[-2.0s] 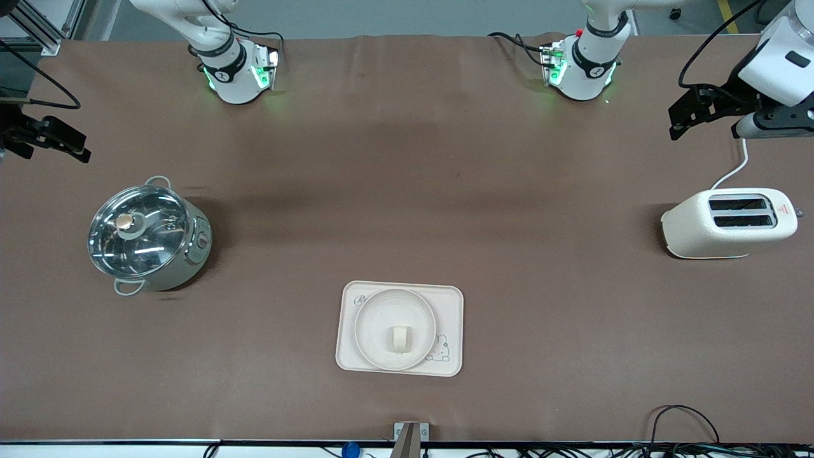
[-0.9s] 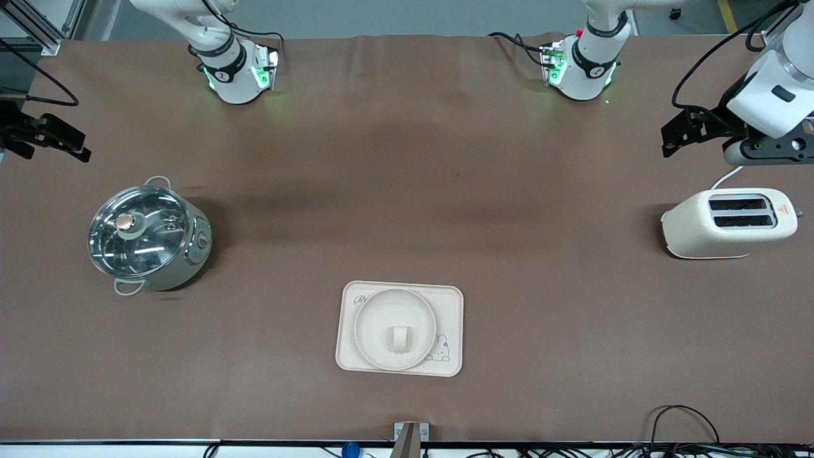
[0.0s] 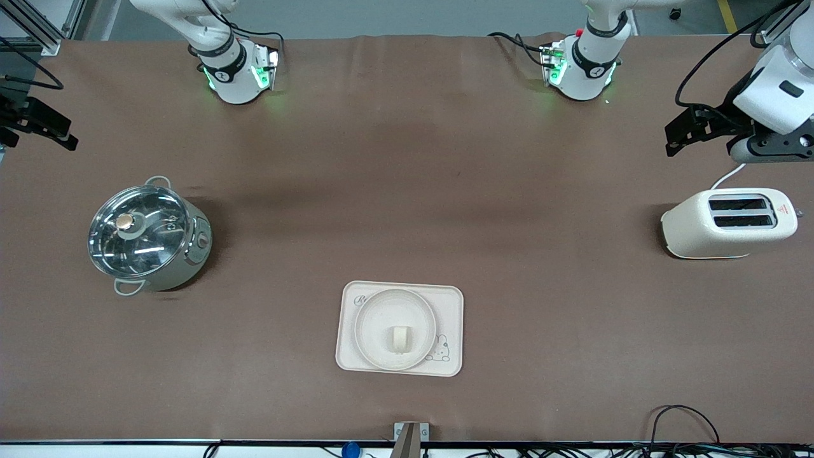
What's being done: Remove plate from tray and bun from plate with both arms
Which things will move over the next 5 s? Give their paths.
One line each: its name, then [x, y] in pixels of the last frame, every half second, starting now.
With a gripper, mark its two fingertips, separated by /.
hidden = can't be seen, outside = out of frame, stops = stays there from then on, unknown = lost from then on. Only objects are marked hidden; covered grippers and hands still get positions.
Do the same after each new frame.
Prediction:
robot's right gripper: [18, 142]/[73, 145] [18, 142]/[73, 145] [18, 142]/[73, 145] [19, 142]/[74, 145] [19, 142]/[74, 145] [18, 142]/[73, 145] [21, 143]/[75, 145] [158, 220]/[200, 223] [287, 292]/[318, 304] [334, 328]/[361, 339] [349, 330]/[366, 336]

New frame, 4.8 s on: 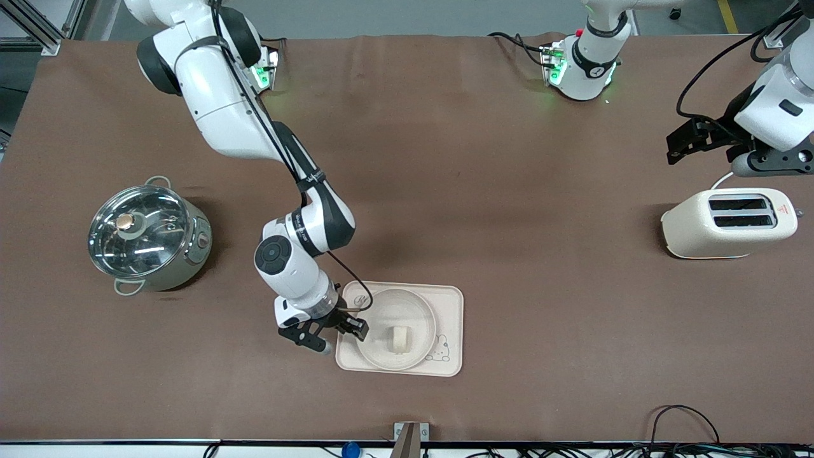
round white plate: [396, 328] [396, 329] [398, 340] [422, 311] [418, 257] [415, 246] stops
small white bun: [401, 338] [401, 339] [403, 348] [428, 325] [424, 267] [420, 257] [420, 257] hidden hidden hidden hidden
robot's left gripper: [671, 160]/[726, 158] [672, 161]/[726, 159] [670, 164]/[724, 162] [671, 166]/[725, 164] [642, 188]/[693, 184] [566, 221]/[609, 209] [476, 243]/[513, 230] [419, 250]/[452, 246] [409, 256]/[437, 252] [405, 255]/[423, 251] [408, 258]/[412, 257]
robot's right gripper: [345, 331]/[363, 338] [350, 330]/[366, 335] [359, 338]/[360, 338] [384, 309]/[386, 309] [383, 249]/[384, 249] [374, 246]/[384, 246] [339, 253]/[373, 260] [208, 262]/[247, 275] [42, 189]/[88, 198] outside/[56, 156] [6, 153]/[62, 158]

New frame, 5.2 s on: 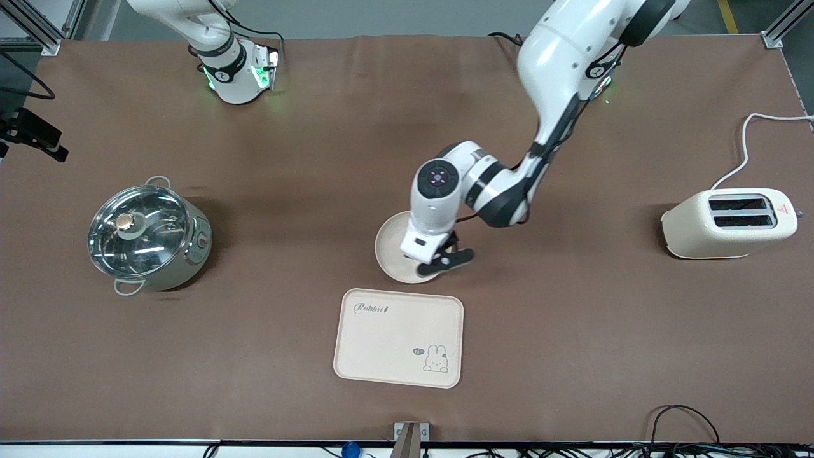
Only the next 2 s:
robot's left gripper: [426, 258]/[429, 257] [533, 272]/[539, 268] [566, 293]/[580, 279] [569, 302]/[594, 278] [637, 270]/[679, 253]

